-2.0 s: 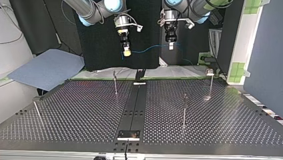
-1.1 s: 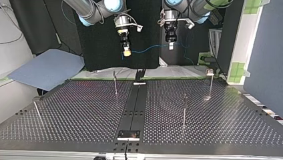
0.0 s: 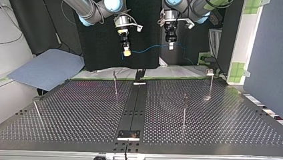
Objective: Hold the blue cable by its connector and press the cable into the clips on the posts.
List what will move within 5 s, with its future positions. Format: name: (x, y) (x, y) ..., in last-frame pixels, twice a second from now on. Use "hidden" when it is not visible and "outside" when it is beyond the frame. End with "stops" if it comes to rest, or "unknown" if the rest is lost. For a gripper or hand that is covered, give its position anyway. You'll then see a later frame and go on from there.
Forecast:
blue cable: (163, 50) (163, 50) (163, 50) (163, 50) (163, 50) (164, 48) (165, 47) (164, 47) (164, 48) (166, 51) (169, 57)
robot's left gripper: (171, 49) (171, 49) (171, 49) (171, 49) (171, 49) (173, 46) (174, 46) (174, 46) (174, 44) (181, 48) (185, 58)
robot's right gripper: (128, 52) (128, 52) (128, 52) (128, 52) (128, 52) (129, 50) (129, 49) (129, 49) (127, 54) (130, 59) (131, 66)

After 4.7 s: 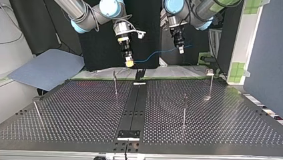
blue cable: (168, 54) (171, 59) (175, 63) (179, 67) (182, 70) (181, 74) (181, 78) (180, 82) (178, 85) (181, 87) (183, 89)
robot's left gripper: (182, 53) (188, 61) (193, 64) (193, 69) (197, 74) (196, 79) (199, 83) (192, 88) (189, 92) (193, 94) (197, 99)
robot's right gripper: (130, 63) (132, 67) (138, 71) (146, 73) (149, 76) (150, 83) (145, 89) (145, 94) (141, 96) (144, 96) (148, 97)

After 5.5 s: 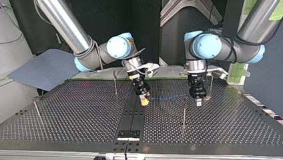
blue cable: (184, 92) (185, 93) (183, 95) (180, 97) stops
robot's left gripper: (199, 105) (201, 109) (199, 113) (199, 116) (200, 115) (201, 111) (196, 103) (197, 96) (196, 90) (192, 91) (189, 90)
robot's right gripper: (147, 100) (148, 101) (142, 103) (136, 107) (136, 108) (137, 107) (139, 106) stops

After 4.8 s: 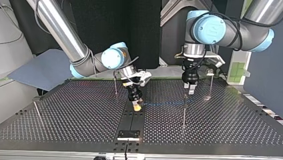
blue cable: (179, 98) (179, 98) (176, 98) (174, 99) (174, 99) (174, 99) (174, 99) (174, 99) (174, 99) (174, 100) (172, 98)
robot's left gripper: (189, 90) (189, 90) (189, 91) (179, 92) (168, 97) (170, 102) (169, 108) (170, 111) (173, 112) (171, 112) (168, 110)
robot's right gripper: (139, 105) (139, 105) (134, 107) (130, 108) (130, 108) (130, 108) (130, 108) (130, 108) (130, 108) (130, 108) (128, 105)

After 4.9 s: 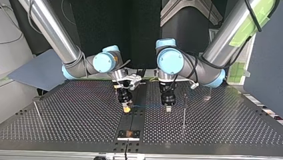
blue cable: (173, 99) (170, 93) (168, 87) (165, 83) (163, 81) (161, 79) (159, 79) (157, 79) (154, 79) stops
robot's left gripper: (169, 111) (159, 99) (155, 89) (148, 81) (144, 74) (136, 69) (132, 68) (129, 66) (126, 65) (124, 70) (123, 71)
robot's right gripper: (129, 107) (123, 97) (120, 85) (118, 74) (115, 65) (109, 62) (106, 64) (98, 66) (101, 68) (103, 68) (97, 70)

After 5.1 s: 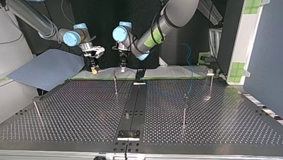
blue cable: (153, 80) (151, 82) (151, 83) (151, 85) (151, 87) (151, 87) (152, 87) (150, 88) (151, 88) (152, 86) (152, 85)
robot's left gripper: (123, 71) (123, 70) (124, 71) (124, 76) (125, 82) (125, 84) (126, 85) (126, 90) (126, 89) (128, 87) (128, 83)
robot's right gripper: (96, 70) (92, 71) (90, 74) (90, 74) (90, 74) (90, 76) (89, 76) (86, 80) (87, 81) stops

